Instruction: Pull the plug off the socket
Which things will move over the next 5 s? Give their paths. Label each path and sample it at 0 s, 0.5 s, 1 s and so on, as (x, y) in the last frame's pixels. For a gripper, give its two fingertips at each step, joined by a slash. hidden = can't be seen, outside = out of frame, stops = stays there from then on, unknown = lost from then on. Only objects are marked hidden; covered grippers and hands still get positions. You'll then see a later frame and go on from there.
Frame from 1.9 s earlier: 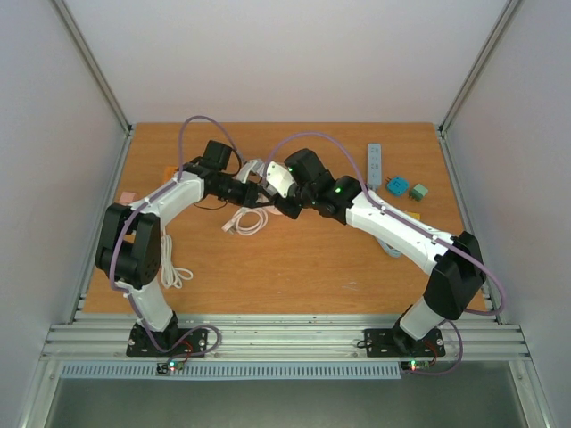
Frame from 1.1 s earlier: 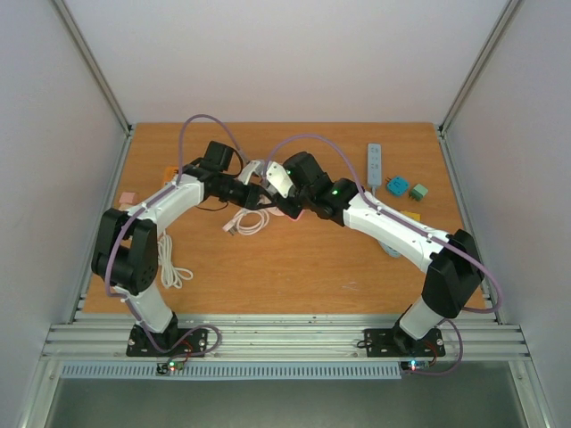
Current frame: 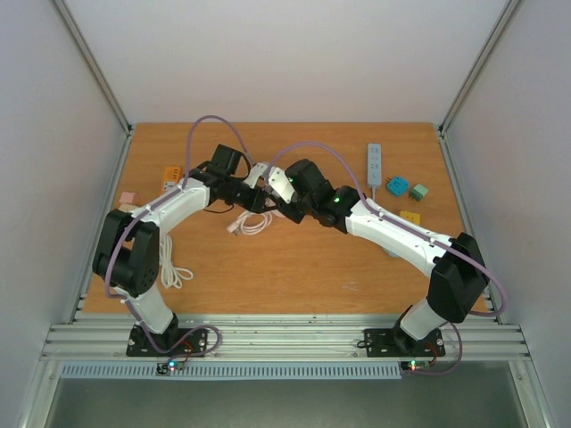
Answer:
round pink socket with cord: (280, 201) (272, 195) (268, 190) (263, 184) (262, 183) (264, 183) (271, 189) (282, 202) stops
white plug adapter: hidden (274, 202) (278, 236) (282, 272) (288, 278) (292, 273) stops
pink square plug adapter: hidden hidden hidden (279, 189) (280, 189) (279, 192) (288, 201) (300, 215) stops
robot's left gripper: (275, 201)/(280, 204) (266, 197)/(271, 199) (258, 193)/(263, 194) (255, 189)/(260, 190) (256, 188)/(260, 189) (257, 188)/(261, 190) (266, 194)/(270, 195) (276, 206)/(279, 208) stops
robot's right gripper: (280, 199)/(283, 189) (279, 192)/(282, 181) (278, 211)/(279, 200) (283, 276)/(280, 268) (290, 282)/(286, 270) (292, 264)/(287, 245) (291, 205)/(293, 182) (287, 192)/(290, 174) (291, 192)/(293, 184) stops

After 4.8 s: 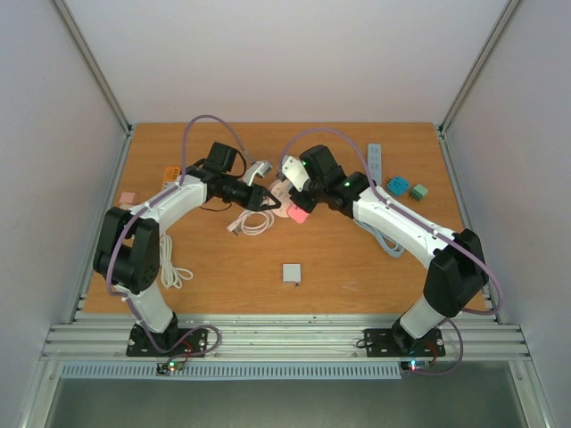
round pink socket with cord: (284, 199) (284, 198) (285, 198) (285, 198) (286, 196) (286, 194) (279, 192) (266, 191) (241, 177) (227, 167) (228, 168)
light blue plug adapter: hidden hidden hidden hidden hidden hidden hidden hidden (288, 229) (274, 273) (275, 277)
pink square plug adapter: (299, 212) (300, 211) (300, 211) (300, 210) (301, 209) (300, 208) (292, 204) (279, 200) (256, 184) (243, 171) (245, 171)
robot's left gripper: (276, 201)/(280, 203) (277, 201)/(280, 203) (277, 201)/(281, 203) (277, 199)/(281, 202) (278, 198)/(281, 200) (278, 196)/(282, 198) (277, 197)/(280, 199) (252, 193)/(258, 194) (233, 184)/(239, 183) (221, 173)/(227, 172) (222, 174)/(228, 173)
robot's right gripper: (293, 191)/(296, 182) (294, 190)/(297, 181) (293, 191)/(296, 182) (295, 190)/(298, 181) (296, 188)/(298, 179) (296, 187)/(299, 178) (294, 188)/(297, 179) (298, 183)/(301, 173) (284, 232)/(284, 224) (270, 279)/(268, 272) (273, 280)/(269, 268)

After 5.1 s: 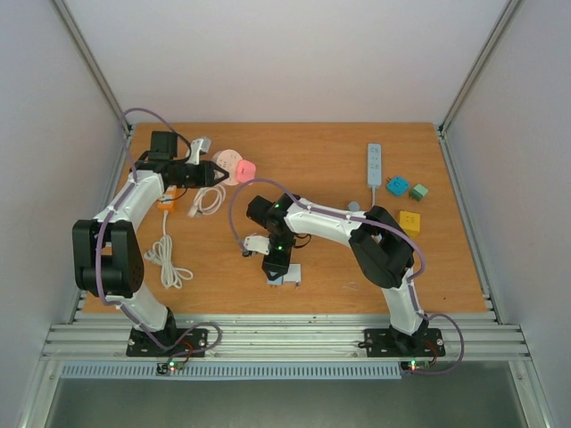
round pink socket with cord: (228, 168) (234, 168) (256, 176) (266, 182) (269, 187) (271, 189) (272, 191) (274, 190) (274, 193) (274, 191) (269, 190)
pink square plug adapter: (245, 171) (250, 173) (276, 183) (284, 192) (283, 196) (285, 198) (286, 199) (288, 199) (288, 201) (289, 200) (291, 204)
robot's left gripper: (222, 174)/(228, 173) (226, 174)/(231, 174) (251, 182)/(255, 182) (260, 188)/(263, 189) (262, 192)/(265, 192) (265, 194)/(267, 195) (264, 195)/(267, 196) (267, 195)/(270, 195) (267, 196)/(270, 197) (266, 195)/(269, 196) (262, 196)/(266, 196)
robot's right gripper: (273, 280)/(269, 268) (275, 249)/(272, 234) (284, 213)/(285, 191) (285, 211)/(287, 186) (286, 207)/(289, 182) (284, 210)/(286, 184) (285, 212)/(287, 188) (288, 210)/(291, 186) stops

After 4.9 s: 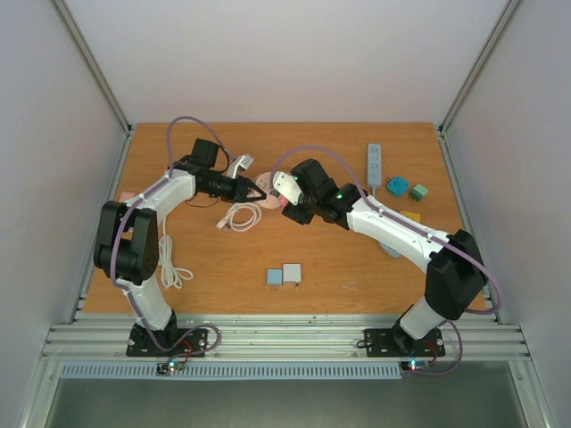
round pink socket with cord: (269, 190) (268, 190) (268, 190) (268, 194) (275, 200) (285, 215) (292, 232) (292, 234) stops
pink square plug adapter: (289, 199) (304, 243) (316, 266) (317, 271) stops
robot's left gripper: (263, 196)/(267, 196) (261, 195)/(265, 196) (260, 195)/(264, 195) (261, 196)/(265, 197) (265, 202)/(269, 202) (280, 217)/(284, 218) (283, 232)/(287, 233) (280, 231)/(288, 235) (271, 221)/(286, 231) (220, 177)/(242, 195) (179, 202)/(211, 226)
robot's right gripper: (289, 209)/(292, 185) (296, 243)/(290, 219) (327, 281)/(316, 260) (321, 281)/(309, 262) (324, 285)/(306, 259) (324, 276)/(308, 245) (325, 247)/(323, 209) (324, 246)/(324, 209) (330, 236)/(334, 200) (365, 216)/(387, 181) (390, 238)/(424, 209)

